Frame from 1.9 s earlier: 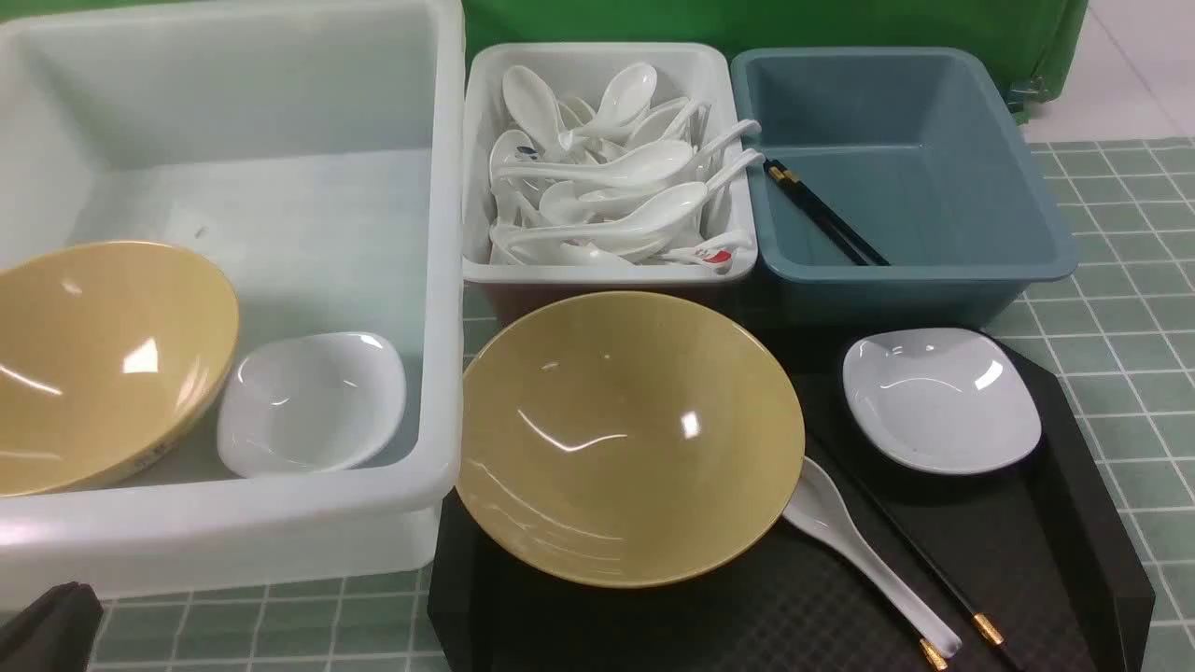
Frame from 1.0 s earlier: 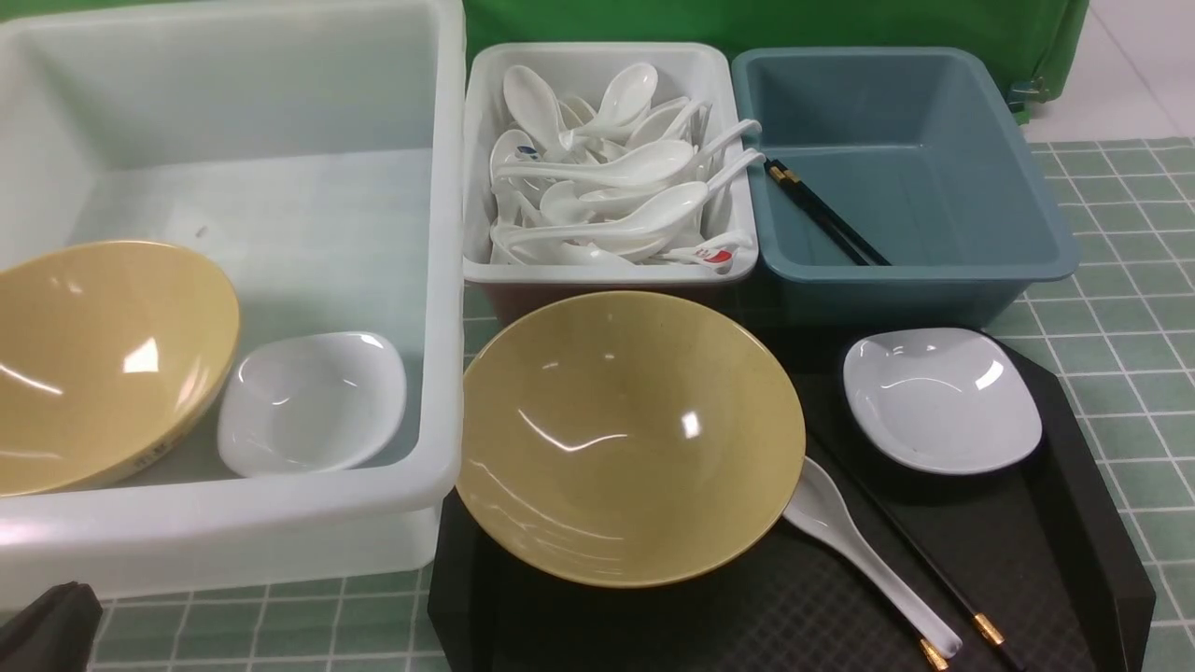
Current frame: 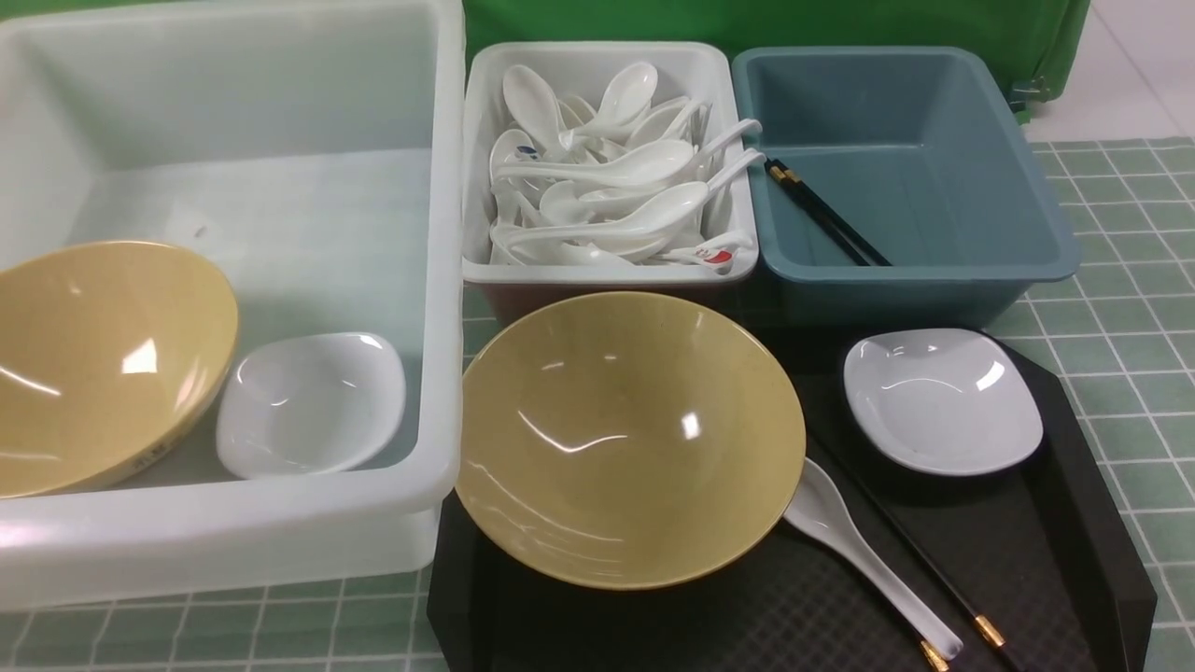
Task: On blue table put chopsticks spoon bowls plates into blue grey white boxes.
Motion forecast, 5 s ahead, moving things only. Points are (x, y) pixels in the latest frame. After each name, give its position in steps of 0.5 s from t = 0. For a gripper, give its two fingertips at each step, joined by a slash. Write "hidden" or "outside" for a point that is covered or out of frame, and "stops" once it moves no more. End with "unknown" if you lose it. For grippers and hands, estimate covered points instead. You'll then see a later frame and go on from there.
large yellow bowl: (629, 439) (629, 439) (629, 439) (629, 439) (659, 442) (687, 459) (700, 463) (717, 476) (465, 278) (78, 194) (52, 357)
white soup spoon: (855, 545) (855, 545) (855, 545) (855, 545) (868, 549) (866, 567) (756, 538) (762, 538) (791, 540) (835, 547) (810, 541)
black chopstick with gold band: (846, 549) (846, 549) (846, 549) (846, 549) (846, 549) (864, 545) (874, 541) stops
robot's left gripper: outside (131, 241)/(131, 241) (660, 396)/(660, 396) (758, 449)/(758, 450) (812, 392)/(823, 400) (798, 497)/(829, 522) (593, 335)/(640, 368) (592, 393)/(625, 419) (584, 247)/(585, 247) outside outside
robot's right gripper: outside outside (1099, 550)/(1104, 547) (1075, 549)/(1080, 546) (1055, 557)/(1060, 554) (1055, 543)/(1060, 540) (1054, 550)/(1059, 547) (1054, 550)/(1059, 546) (1053, 550)/(1060, 546) (1053, 554)/(1059, 550) (1042, 550)/(1050, 545)

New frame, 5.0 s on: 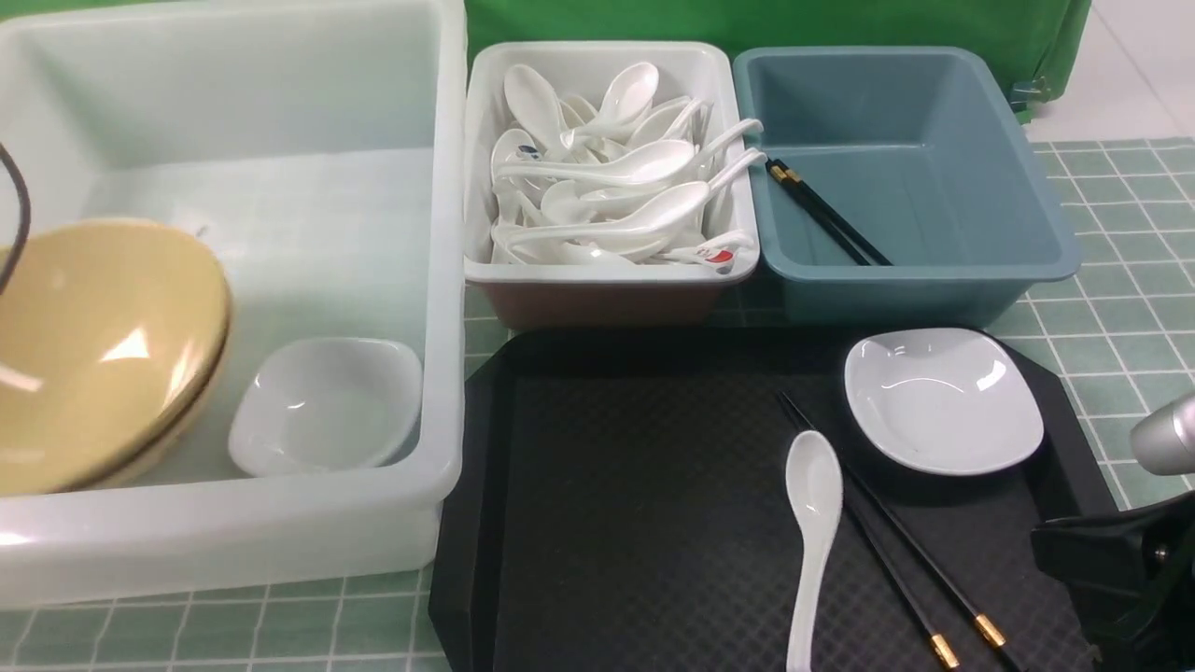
small white dish: (941, 399) (941, 399) (939, 403) (943, 411) (906, 436) (898, 441) (894, 415) (621, 396) (345, 389) (325, 403) (325, 403)
white soup spoon: (810, 541) (835, 547) (835, 547) (835, 547) (808, 547) (806, 545) (801, 547) (812, 545) (825, 543) (819, 541) (776, 466)
black chopstick with gold band: (900, 532) (900, 532) (900, 532) (900, 532) (884, 537) (880, 538) (873, 542) stops
robot's left gripper: outside outside/(15, 90) (96, 477)/(97, 477) (87, 444)/(87, 444) (87, 427)/(88, 427) (87, 427)/(88, 427) (20, 421)/(21, 421) outside stops
robot's right gripper: (1042, 550)/(1050, 545) (1021, 482)/(1088, 460) (892, 462)/(918, 455) (946, 346)/(995, 338) (856, 450)/(863, 448) (939, 404)/(976, 399) (935, 423)/(951, 422) (494, 201)/(504, 196) (361, 287)/(405, 256) (789, 432)/(835, 398) (776, 473)/(796, 460)

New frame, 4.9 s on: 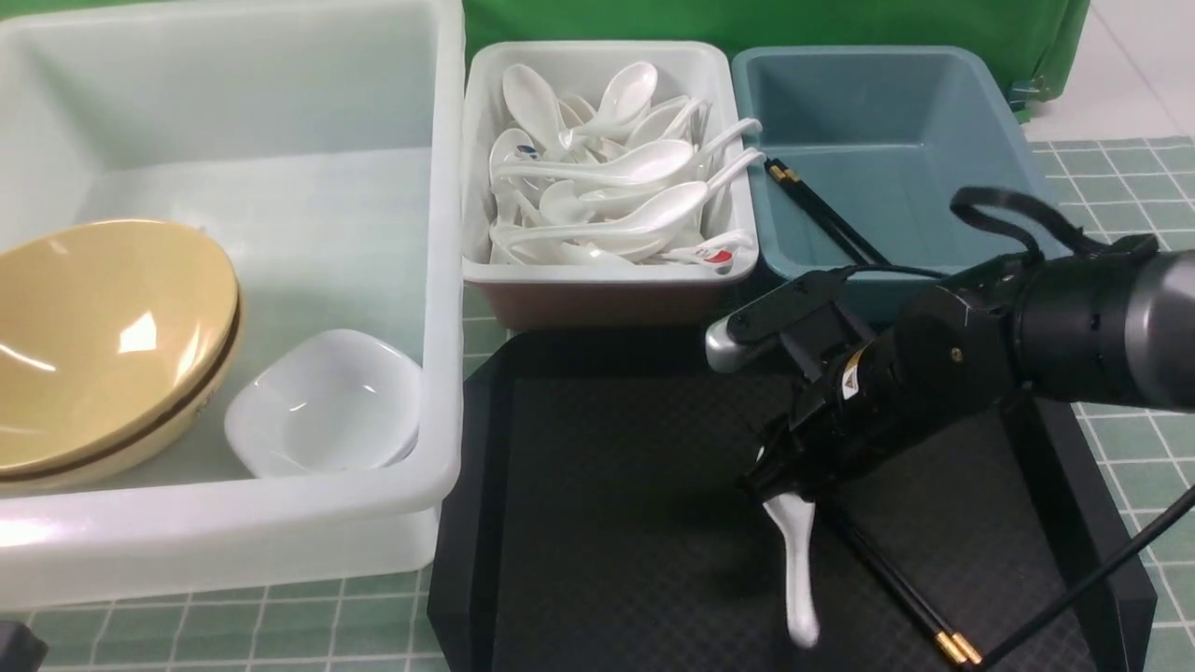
white soup spoon: (792, 532) (715, 201) (687, 131) (670, 128) (653, 124) stops
black chopstick with gold band: (872, 543) (872, 543) (872, 543) (873, 543) (874, 543) (889, 422) (928, 37) (879, 205) stops
black chopstick with gold band: (863, 545) (863, 545) (863, 544) (863, 543) (863, 542) (879, 424) (921, 37) (827, 211) stops
robot's right gripper: (771, 479)/(802, 459) (731, 166)/(745, 159) (622, 111)/(672, 84) (854, 494)/(898, 459) (917, 613)/(937, 594) (936, 507)/(954, 489) (905, 92)/(932, 84) (1078, 33)/(1102, 24) outside outside outside

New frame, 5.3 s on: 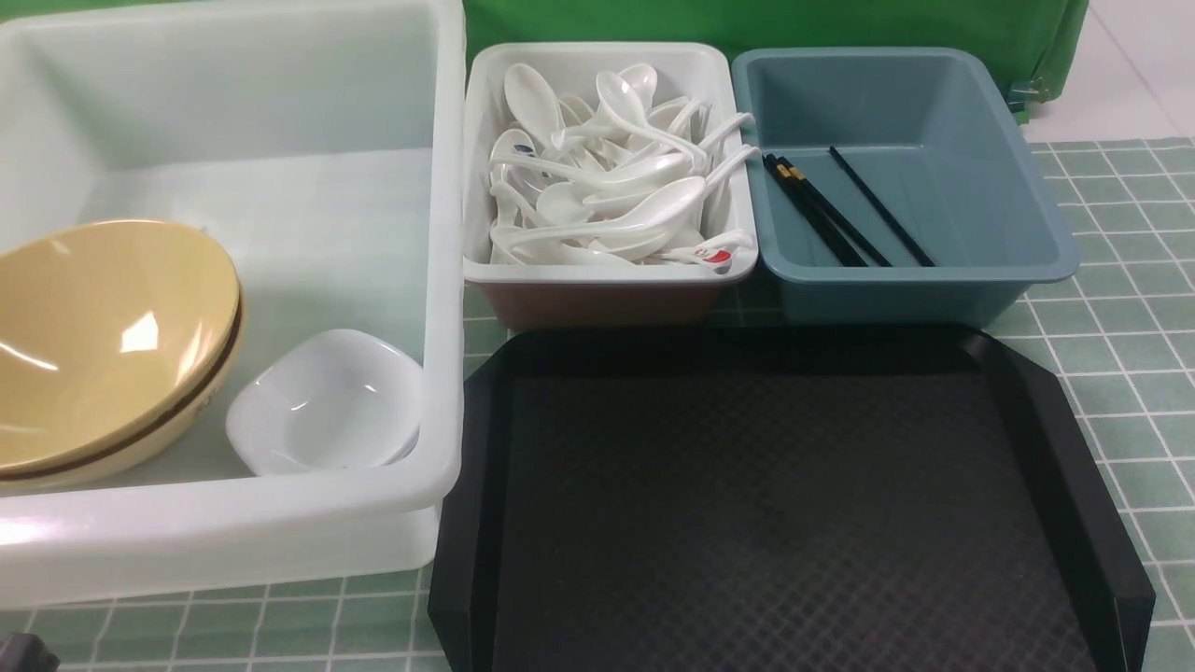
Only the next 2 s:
robot's left gripper: outside outside (74, 608)/(75, 608) stops

